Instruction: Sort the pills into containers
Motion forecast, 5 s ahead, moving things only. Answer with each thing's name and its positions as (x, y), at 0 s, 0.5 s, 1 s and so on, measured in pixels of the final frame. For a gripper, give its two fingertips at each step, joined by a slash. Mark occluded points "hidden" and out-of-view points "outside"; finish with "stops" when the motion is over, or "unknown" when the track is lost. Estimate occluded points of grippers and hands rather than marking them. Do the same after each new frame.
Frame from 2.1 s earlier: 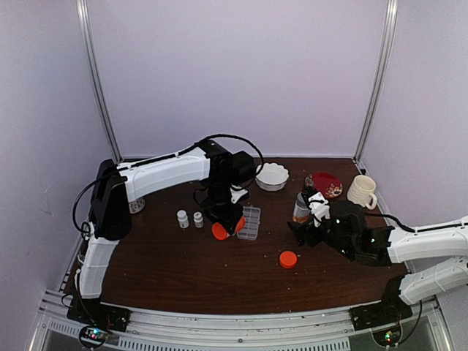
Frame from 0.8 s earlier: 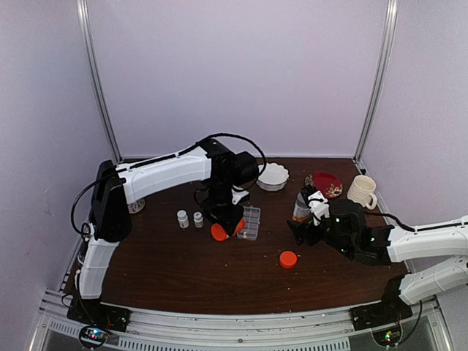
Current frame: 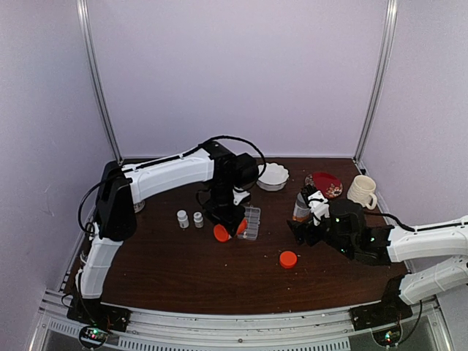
orange pill bottle: (230, 229) (231, 230) (231, 230) (229, 230) (229, 229) (232, 230) (236, 229) (233, 232) (230, 229) (227, 224) (221, 213)
robot's left gripper: (220, 227)/(233, 235) (221, 227)/(233, 235) (220, 229)/(232, 237) (218, 229)/(231, 237) (221, 227)/(233, 235) (222, 229)/(235, 236) (225, 228)/(238, 236) (224, 230)/(237, 238) (219, 230)/(231, 238) (218, 223)/(230, 232) (209, 211)/(223, 219)
robot's right gripper: (288, 221)/(312, 207) (288, 222)/(312, 207) (288, 222)/(312, 207) (288, 222)/(312, 207) (288, 222)/(311, 207) (287, 222)/(311, 207) (287, 222)/(311, 207) (287, 222)/(311, 207) (287, 222)/(311, 207) (287, 223)/(310, 208) (259, 213)/(278, 206)

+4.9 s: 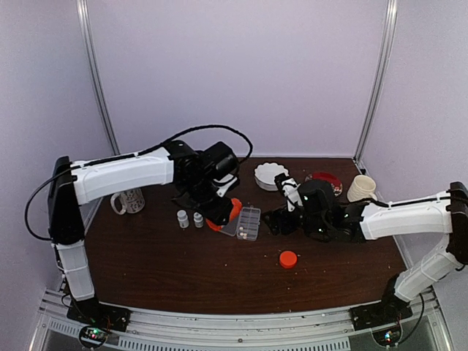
orange pill bottle: (224, 214) (201, 208) (193, 204) (186, 200) (192, 208) (203, 220) (204, 240) (205, 243) (205, 245) stops
clear pill organizer: (238, 222) (238, 222) (237, 223) (236, 225) (232, 227) (228, 230) stops
robot's left gripper: (212, 214)/(225, 223) (188, 212)/(201, 219) (177, 199)/(187, 210) (175, 203)/(185, 214) (182, 212)/(192, 223) (189, 222)/(202, 231) (190, 241)/(203, 250) (194, 244)/(207, 253) (194, 246)/(206, 256) (196, 243)/(208, 253) (194, 246)/(206, 256)
robot's right gripper: (263, 216)/(282, 208) (243, 208)/(260, 204) (239, 201)/(256, 197) (237, 212)/(252, 209) (242, 239)/(256, 235) (251, 219)/(265, 212) (260, 215)/(275, 207) (264, 206)/(279, 197) stops

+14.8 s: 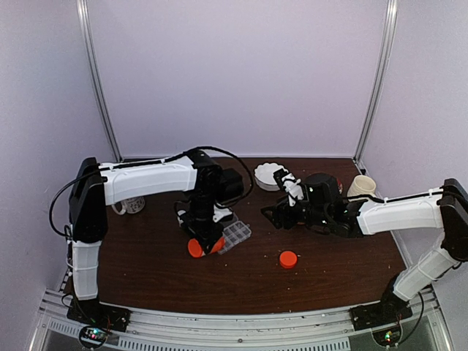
robot's right gripper: (263, 210)/(277, 201) (263, 210)/(277, 201) (263, 211)/(278, 201) (263, 211)/(278, 202) (264, 211)/(275, 203) (245, 221)/(245, 221) (232, 232)/(232, 232) (224, 229)/(224, 229) (220, 233)/(220, 233) (221, 233)/(221, 233) (224, 226)/(224, 226)

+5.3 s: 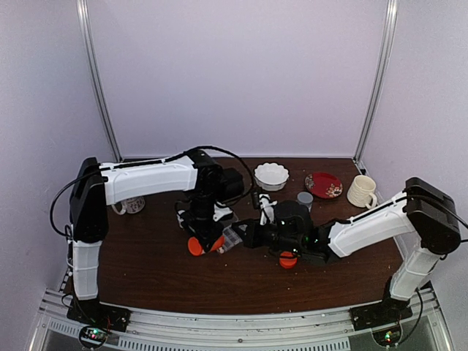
orange pill bottle: (205, 243) (202, 238) (196, 227) (174, 190) (139, 157) (121, 150) (131, 157) (173, 185) (227, 224) (231, 234) (231, 241)
orange bottle cap: (288, 260) (288, 260) (288, 260) (288, 260) hidden (288, 260) hidden hidden (277, 199) (267, 211) (257, 223)
robot's left gripper: (195, 239)/(207, 250) (192, 241)/(203, 252) (186, 228)/(197, 238) (162, 187)/(170, 200) (141, 162)/(147, 178) (119, 151)/(123, 168) (125, 155)/(131, 173) (190, 199)/(193, 216) (224, 227)/(218, 243) (229, 239)/(223, 253) (227, 246)/(220, 260)
robot's right gripper: (234, 225)/(234, 225) (246, 237)/(256, 234) (271, 249)/(294, 235) (284, 259)/(307, 244) (283, 266)/(302, 253) (282, 266)/(298, 255) (280, 263)/(293, 254) (275, 214)/(288, 205) (280, 206)/(282, 189) (259, 228)/(259, 209) (255, 238)/(254, 218)

